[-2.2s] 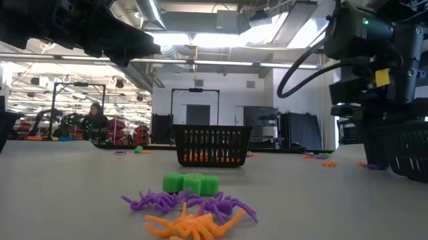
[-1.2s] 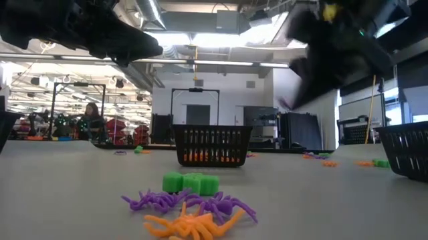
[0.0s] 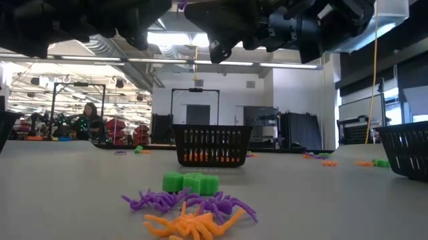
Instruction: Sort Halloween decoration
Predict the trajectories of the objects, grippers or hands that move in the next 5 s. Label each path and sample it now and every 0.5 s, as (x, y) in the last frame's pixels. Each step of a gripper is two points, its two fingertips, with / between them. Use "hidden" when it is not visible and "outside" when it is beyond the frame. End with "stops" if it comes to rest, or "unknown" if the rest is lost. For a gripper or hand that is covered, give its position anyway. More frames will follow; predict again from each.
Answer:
purple toy spider: (182, 4) (180, 4) (180, 3) (178, 5) (143, 19) (27, 68) hidden hidden hidden hidden hidden
robot's left gripper: outside (190, 5)/outside (187, 0)/outside outside (157, 12)/(156, 12) outside outside outside (0, 91)/outside (137, 26)/(125, 19) (160, 11)/(155, 1)
robot's right gripper: (188, 11)/(188, 11) (185, 9)/(185, 9) (184, 13)/(184, 13) (184, 14)/(183, 14) (212, 31)/(204, 45) (227, 46)/(224, 53) (225, 53)/(224, 58) (225, 55)/(224, 60) (230, 63)/(229, 67) (288, 106)/(284, 106) (352, 124)/(352, 124)

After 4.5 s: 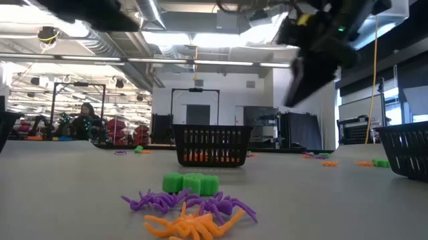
green foam decoration: (381, 163) (381, 163) (381, 163) (382, 163) (384, 161) (384, 158) (383, 149) (383, 141) hidden hidden hidden
robot's left gripper: (137, 26)/(125, 19) (160, 11)/(155, 1) (167, 23)/(164, 14) (167, 27)/(164, 18) (167, 28)/(164, 20) stops
robot's right gripper: (288, 106)/(284, 106) (352, 124)/(352, 124) (374, 150)/(378, 149) (382, 164)/(386, 161) (388, 157)/(393, 153) (378, 148)/(384, 147) (391, 172)/(396, 170) (385, 147)/(385, 148) outside outside (378, 139)/(375, 139)

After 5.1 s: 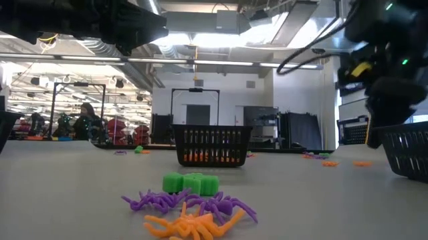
orange toy spider: (363, 164) (362, 164) (348, 157) (292, 112) (235, 68) (212, 138) (209, 158) (208, 158) (202, 158) stops
orange toy spider: (329, 163) (329, 163) (329, 163) (329, 163) (329, 163) (329, 163) (329, 163) (323, 163) (312, 161) (297, 146) (242, 106)
robot's left gripper: (168, 31)/(165, 22) (167, 37)/(164, 30) stops
robot's right gripper: (372, 148)/(371, 147) (367, 169)/(368, 168) (352, 158)/(352, 158) (282, 91)/(282, 91) (235, 63)/(235, 64) (229, 85)/(232, 92) (317, 130)/(315, 130) (332, 169)/(332, 167) (322, 169)/(322, 169) (313, 153)/(313, 153) (242, 94)/(242, 95)

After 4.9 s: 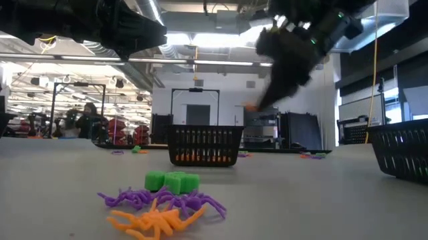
orange toy spider: (251, 107) (204, 99) (187, 155) stops
purple toy spider: (316, 157) (316, 157) (316, 157) (316, 157) (316, 157) (315, 157) (314, 156) (313, 156) (300, 134) (255, 77) (209, 50)
robot's right gripper: (258, 110)/(258, 110) (216, 79)/(217, 81) (239, 80)/(241, 85) (273, 115)/(277, 117) (311, 146)/(318, 146) (319, 155)/(326, 155) (319, 162)/(323, 162) (318, 160)/(318, 160) (303, 138)/(303, 138) (266, 74)/(266, 74) (206, 47)/(206, 47)

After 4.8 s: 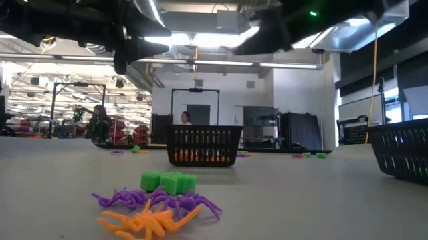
purple toy spider: (228, 51) (180, 49) (175, 55) (175, 53) (172, 52) (170, 51) (166, 50) (164, 50) hidden hidden hidden
robot's left gripper: (169, 47)/(170, 34) (169, 49)/(170, 35) (168, 51)/(170, 38) (168, 51)/(170, 38) (169, 54)/(171, 42) (168, 54)/(169, 50) (169, 53)/(169, 53) (144, 22)/(144, 22) (53, 12)/(53, 12) outside (44, 89)/(33, 90)
robot's right gripper: (234, 53)/(234, 53) (181, 46)/(181, 46) (183, 56)/(183, 56) (184, 59)/(184, 59) (176, 50)/(176, 50) (176, 50)/(176, 50) (185, 59)/(189, 56) (243, 49)/(248, 45) (286, 40)/(288, 44) (284, 34)/(286, 39) (284, 34)/(286, 39)

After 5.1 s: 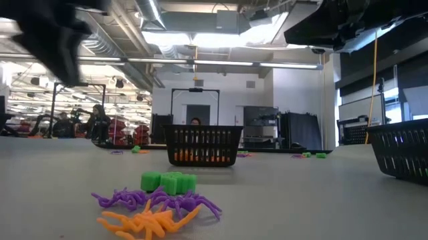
purple toy spider: (117, 153) (117, 153) (117, 153) (117, 153) (119, 153) (101, 131) (69, 96) hidden hidden hidden hidden
black plastic basket: (1, 128) (1, 128) (1, 128) (1, 128) (1, 128) (1, 128) (1, 128) (1, 128) (7, 123) (12, 125) (14, 136)
robot's left gripper: (76, 86)/(69, 88) (140, 91)/(140, 91) (123, 129)/(127, 130) (112, 155)/(115, 156) (115, 156)/(117, 157) (124, 140)/(124, 140) (73, 97)/(73, 97) outside outside outside (40, 92)/(25, 88)

